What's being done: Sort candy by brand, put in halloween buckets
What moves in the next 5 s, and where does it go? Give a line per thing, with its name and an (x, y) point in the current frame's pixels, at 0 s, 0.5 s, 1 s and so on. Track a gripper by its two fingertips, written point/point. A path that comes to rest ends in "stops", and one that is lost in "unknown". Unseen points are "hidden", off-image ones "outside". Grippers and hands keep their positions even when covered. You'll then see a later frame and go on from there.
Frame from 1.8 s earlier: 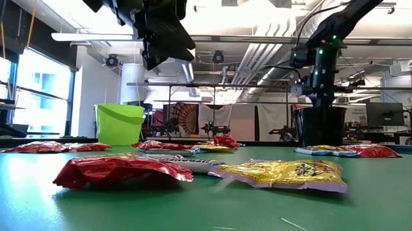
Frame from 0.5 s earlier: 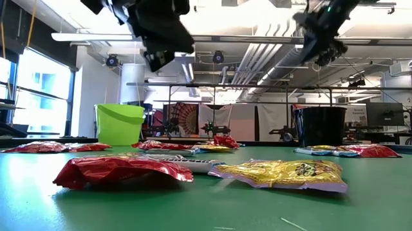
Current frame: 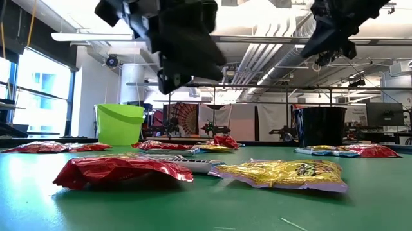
yellow Sour Patch candy packet: (282, 175) (282, 175) (282, 175) (282, 175) (296, 177) (314, 180) (325, 182) (321, 176) (303, 146) (285, 116) (268, 86)
robot's left gripper: (224, 78)/(226, 67) (242, 128)/(256, 112) (228, 144)/(246, 127) (236, 161)/(257, 142) (260, 176)/(283, 153) (278, 164)/(292, 152) (284, 162)/(292, 153) (285, 175)/(290, 172) (285, 174)/(285, 174) (275, 119)/(275, 119) (259, 46)/(259, 46)
robot's right gripper: (301, 57)/(301, 57) (306, 49)/(306, 49) (306, 48)/(306, 48) (306, 48)/(306, 48) (306, 48)/(306, 48) (306, 48)/(306, 48) (306, 48)/(306, 48) (307, 49)/(307, 49) (308, 50)/(308, 50) (311, 52)/(311, 52) (315, 44)/(313, 56)

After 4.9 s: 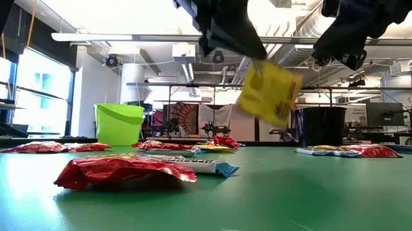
yellow Sour Patch candy packet: (270, 92) (263, 59) (257, 25) (256, 17) (261, 12) (262, 36) (262, 61) (270, 85) (306, 81) (313, 95) (315, 104)
robot's left gripper: (262, 57)/(262, 57) (254, 12)/(254, 12) outside outside outside outside (265, 4)/outside (255, 19)/(266, 5) (249, 26)/(261, 13) (248, 29)/(260, 16) (248, 29)/(260, 16)
robot's right gripper: (315, 51)/(314, 57) (297, 32)/(292, 53) (287, 10)/(281, 32) (285, 25)/(282, 42) outside/(279, 19) (277, 5)/(277, 7) (265, 26)/(265, 26) (275, 77)/(275, 77) (309, 72)/(309, 72) (315, 87)/(315, 87) (316, 97)/(316, 97)

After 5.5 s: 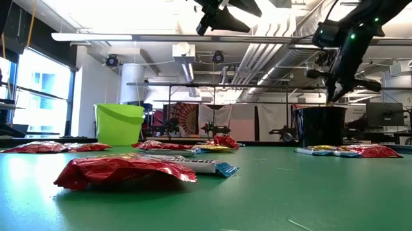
yellow Sour Patch candy packet: hidden hidden hidden hidden hidden hidden hidden hidden hidden (357, 75) (320, 84)
robot's left gripper: (249, 29)/(260, 16) (246, 34)/(257, 22) (249, 31)/(254, 26) (253, 42)/(253, 41) (252, 42)/(252, 42) (253, 42)/(253, 42) (248, 49)/(249, 49) (249, 49)/(249, 49) (248, 50)/(248, 49) (251, 45)/(251, 45) (251, 44)/(252, 44)
robot's right gripper: (328, 108)/(328, 108) (316, 97)/(326, 100) (318, 74)/(318, 74) (364, 38)/(364, 38) outside outside outside outside outside (335, 79)/(335, 79) (310, 86)/(310, 86)

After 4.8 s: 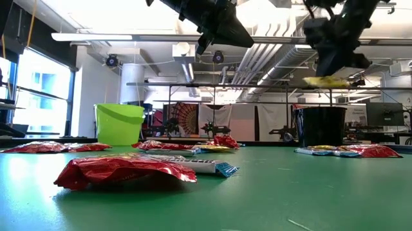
yellow Sour Patch candy packet: (326, 82) (312, 87) (316, 99) (318, 106) hidden hidden hidden hidden hidden hidden hidden
robot's left gripper: (251, 44)/(252, 44) (251, 44)/(252, 44) (250, 46)/(251, 45) (250, 46)/(250, 46) (250, 46)/(250, 46) (250, 46)/(250, 46) (250, 46)/(250, 46) (250, 45)/(251, 45) (236, 64)/(236, 63) (225, 74)/(228, 72) (217, 80)/(221, 77)
robot's right gripper: (317, 84)/(317, 84) (308, 86)/(308, 86) (316, 99)/(316, 99) (328, 104)/(328, 104) (331, 106)/(331, 106) (328, 112)/(328, 112) (321, 113)/(331, 114) (322, 97)/(332, 99) (308, 81)/(309, 82) (315, 87)/(315, 87) (316, 114)/(316, 114)

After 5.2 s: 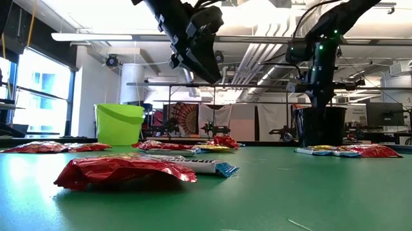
yellow Sour Patch candy packet: (214, 148) (214, 148) (214, 148) (215, 148) (220, 142) (242, 106) (272, 51) (281, 31) (290, 20) (302, 31) (322, 53)
robot's left gripper: (214, 82)/(218, 79) (211, 100)/(219, 99) (214, 130)/(224, 135) (209, 145)/(217, 151) (216, 142)/(216, 143) (239, 93)/(239, 93) (265, 36)/(265, 36) (274, 10)/(274, 10) (275, 10)/(275, 9) (270, 32)/(274, 19) (263, 28)/(269, 15)
robot's right gripper: (316, 116)/(316, 116) (308, 73)/(308, 73) (307, 55)/(307, 55) (307, 45)/(307, 45) (306, 41)/(306, 41) (305, 31)/(305, 31) (288, 1)/(285, 16) (286, 2)/(282, 20) (278, 12)/(278, 13) (286, 18)/(286, 19) (318, 53)/(318, 53)

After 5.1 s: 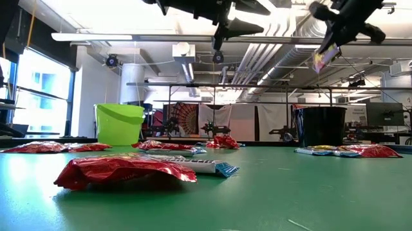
yellow Sour Patch candy packet: (326, 57) (316, 82) (312, 101) hidden hidden hidden hidden hidden hidden hidden hidden
yellow Sour Patch candy packet: (324, 149) (324, 149) (324, 149) (324, 149) (324, 149) (324, 149) (324, 149) (324, 149) (328, 149) (318, 123) (305, 81)
robot's left gripper: (263, 28)/(269, 14) (266, 24)/(272, 9) (269, 20)/(275, 4) (268, 20)/(274, 5) (266, 24)/(272, 10) (263, 31)/(269, 18) (262, 33)/(268, 19) stops
robot's right gripper: (320, 54)/(320, 54) (311, 78)/(311, 78) (308, 100)/(308, 100) (309, 116)/(312, 117) (318, 110)/(329, 111) (322, 83)/(330, 89) (332, 130)/(341, 135) (328, 139)/(337, 142) (327, 152)/(333, 154) (316, 127)/(316, 127) (305, 79)/(305, 79)

